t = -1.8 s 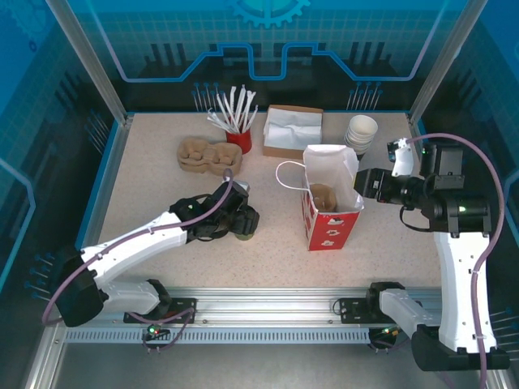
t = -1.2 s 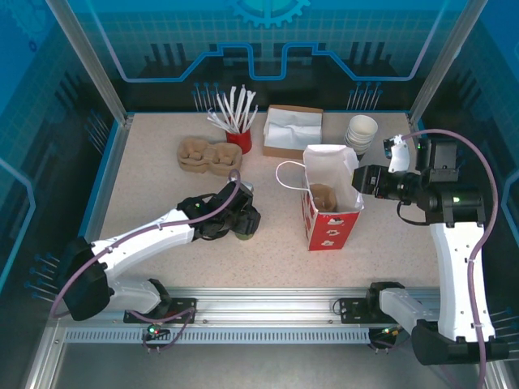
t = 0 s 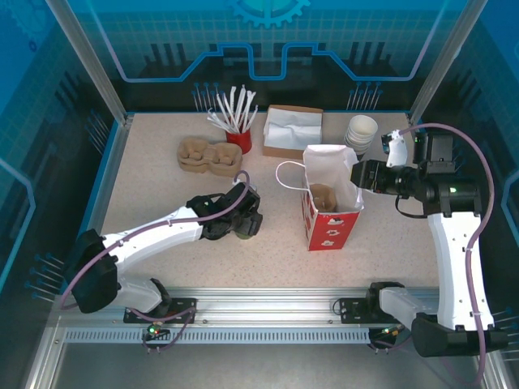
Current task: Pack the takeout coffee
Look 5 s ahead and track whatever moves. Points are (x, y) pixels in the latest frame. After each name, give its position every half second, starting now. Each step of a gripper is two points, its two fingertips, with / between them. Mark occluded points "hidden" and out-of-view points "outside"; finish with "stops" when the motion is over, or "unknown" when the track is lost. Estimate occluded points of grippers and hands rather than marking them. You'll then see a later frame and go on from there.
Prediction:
red and white paper bag: (331, 197) (331, 197) (331, 197) (331, 197) (331, 196) (330, 195) (330, 194) (318, 184) (306, 174) (302, 173) (290, 184)
green coffee cup with black lid: (244, 221) (246, 220) (248, 219) (248, 219) (250, 220) (252, 220) (254, 221) (250, 220) (246, 217) (236, 190) (243, 174)
brown pulp cup carrier: (324, 210) (324, 210) (324, 210) (324, 210) (323, 209) (323, 208) (322, 207) (316, 196) (311, 183) (308, 180) (295, 190)
robot's left gripper: (231, 213)/(253, 221) (233, 213)/(252, 220) (236, 210)/(255, 217) (237, 211)/(255, 217) (239, 213)/(257, 219) (240, 213)/(258, 220) (242, 213)/(259, 220) (240, 213)/(258, 219) (231, 208)/(250, 215) (218, 184)/(238, 191) (224, 168)/(245, 176)
robot's right gripper: (351, 173)/(365, 175) (350, 167)/(363, 169) (347, 159)/(360, 159) (338, 143)/(353, 135) (327, 150)/(336, 136) (323, 155)/(329, 143) (322, 151)/(324, 148) (321, 144)/(321, 144) (325, 138)/(325, 138) (324, 144)/(324, 144) (307, 151)/(307, 151)

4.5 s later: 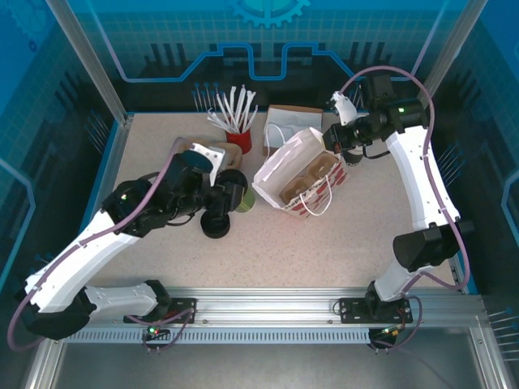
red and white paper bag: (302, 173) (290, 184) (285, 188) (280, 193) (276, 195) (274, 198) (274, 199) (274, 200) (272, 201) stops
green coffee cup with black lid: (236, 190) (243, 174) (264, 176) (274, 183) (277, 186) (281, 190) (281, 194) (281, 197) (281, 199) stops
brown pulp cup carrier: (308, 180) (295, 190) (290, 196) (282, 203) (278, 205) (275, 207) (276, 209) (276, 210) (274, 211) stops
robot's left gripper: (218, 184)/(238, 190) (224, 168)/(245, 176) (246, 169)/(266, 179) (256, 177)/(275, 187) (260, 178)/(279, 189) (266, 181)/(284, 191) (266, 180)/(285, 189) (269, 185)/(288, 193) (264, 184)/(284, 191) stops
robot's right gripper: (324, 144)/(324, 144) (307, 151)/(307, 151) (300, 156)/(300, 155) (297, 159)/(297, 159) (292, 161)/(292, 161) (290, 165)/(290, 165) (290, 163)/(290, 163) (287, 165)/(287, 165) (286, 166)/(286, 165) (286, 169)/(286, 169) (285, 170)/(285, 170)

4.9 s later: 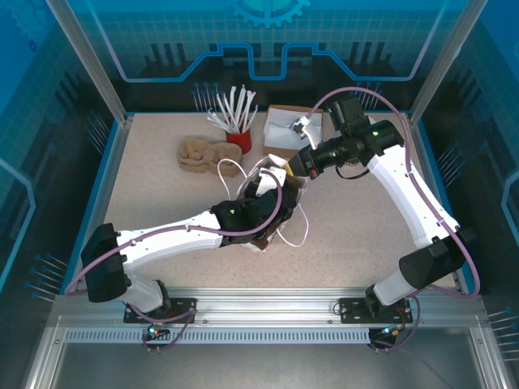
green coffee cup with black lid: (281, 201) (281, 201) (278, 201) (275, 202) (270, 201) (268, 200) (271, 198) (275, 196) (277, 195) (279, 194) (281, 194)
robot's left gripper: (262, 187)/(281, 193) (263, 188)/(282, 193) (263, 190)/(282, 194) (262, 191)/(280, 195) (261, 194)/(278, 198) (263, 191)/(280, 194) (268, 188)/(285, 190) (272, 185)/(289, 187) (273, 185)/(290, 187) (275, 184)/(292, 186) (275, 183)/(294, 185)
robot's right gripper: (285, 170)/(285, 170) (286, 171)/(286, 171) (286, 171)/(287, 171) (285, 168)/(285, 168) (283, 168)/(283, 167) (282, 164)/(285, 163) (289, 152)/(298, 151) (303, 143)/(313, 144) (312, 162)/(324, 167) (305, 167)/(318, 174) (306, 172)/(314, 175)

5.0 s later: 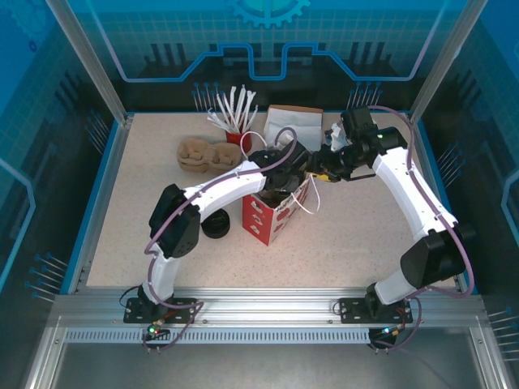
red and white paper bag: (276, 194) (276, 194) (276, 194) (277, 195) (277, 198) (276, 201) (272, 204) (267, 206) (264, 208) stops
green coffee cup with black lid: (281, 194) (283, 194) (284, 194) (284, 193) (280, 190) (271, 191) (266, 195) (267, 200) stops
brown pulp cup carrier: (274, 208) (274, 208) (275, 208) (275, 208) (273, 207) (269, 210) (265, 215) (264, 220) stops
robot's left gripper: (275, 183)/(294, 185) (273, 184)/(298, 186) (269, 186)/(296, 187) (269, 178)/(297, 177) (266, 164)/(294, 160) (246, 153)/(274, 145) (217, 148)/(243, 138) (207, 144)/(231, 131) (197, 130)/(218, 116) (199, 115)/(212, 105) (204, 109)/(218, 100)
robot's right gripper: (306, 172)/(313, 175) (310, 175)/(313, 177) (312, 176)/(315, 177) (312, 174)/(314, 175) (312, 174)/(313, 175) (305, 175)/(306, 175) (296, 182)/(297, 182) (292, 181)/(296, 181) (289, 158)/(298, 160) (306, 140)/(315, 143) (311, 131)/(320, 134)

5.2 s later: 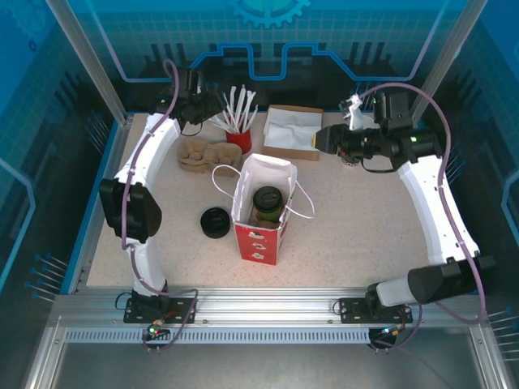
white wrapped straw: (227, 119) (227, 119) (227, 119) (227, 119) (227, 120) (228, 120) (229, 116) (234, 119) (241, 161) (251, 213) (255, 220)
robot's left gripper: (206, 112)/(221, 104) (210, 118)/(221, 112) (214, 118)/(224, 113) (216, 123)/(227, 118) (220, 120)/(227, 117) (225, 119)/(226, 119) (216, 98)/(217, 97) (209, 92)/(211, 92) (220, 139)/(221, 139) (242, 189)/(242, 189) (256, 200)/(263, 206)
robot's right gripper: (312, 143)/(321, 146) (322, 171)/(331, 174) (320, 170)/(329, 172) (320, 172)/(329, 174) (319, 171)/(328, 173) (319, 171)/(328, 173) (323, 170)/(332, 172) (331, 169)/(340, 170) (334, 177)/(344, 178) stops

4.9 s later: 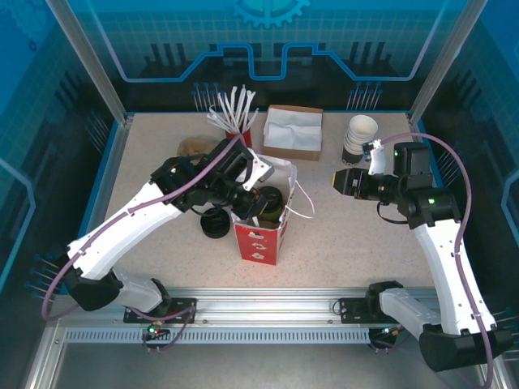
white paper napkin: (294, 130) (294, 130) (294, 130) (294, 130) (294, 130) (294, 130) (294, 130) (294, 129) (294, 123) (294, 116) (295, 105)
robot's left gripper: (257, 201)/(262, 205) (244, 190)/(259, 201) (227, 178)/(246, 189) (212, 177)/(232, 187) (208, 178)/(228, 188) (207, 180)/(228, 190) (208, 181)/(229, 191) stops
robot's right gripper: (333, 178)/(343, 180) (323, 163)/(334, 165) (312, 129)/(325, 131) (293, 112)/(306, 112) (287, 130)/(302, 129) (287, 136)/(304, 134) (286, 136)/(301, 134) (291, 133)/(299, 132) (290, 135)/(298, 134) (292, 131)/(295, 130) (298, 103)/(298, 103)

